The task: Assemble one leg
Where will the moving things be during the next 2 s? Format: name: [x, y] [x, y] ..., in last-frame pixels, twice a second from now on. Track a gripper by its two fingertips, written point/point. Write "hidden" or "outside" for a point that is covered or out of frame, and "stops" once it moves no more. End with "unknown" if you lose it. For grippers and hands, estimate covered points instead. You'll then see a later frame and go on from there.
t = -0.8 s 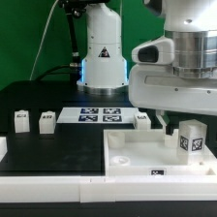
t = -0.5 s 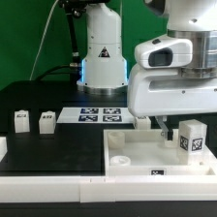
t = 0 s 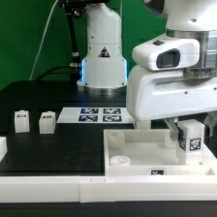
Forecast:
white table leg with tags: [191, 142] [188, 143] [183, 142] [178, 142] [176, 142]
white square tabletop: [155, 154] [151, 154] [147, 154] [144, 153] [142, 153]
gripper: [180, 139]/[202, 135] [176, 136]/[195, 139] [162, 133]/[178, 139] [154, 130]/[188, 143] [154, 130]/[188, 143]

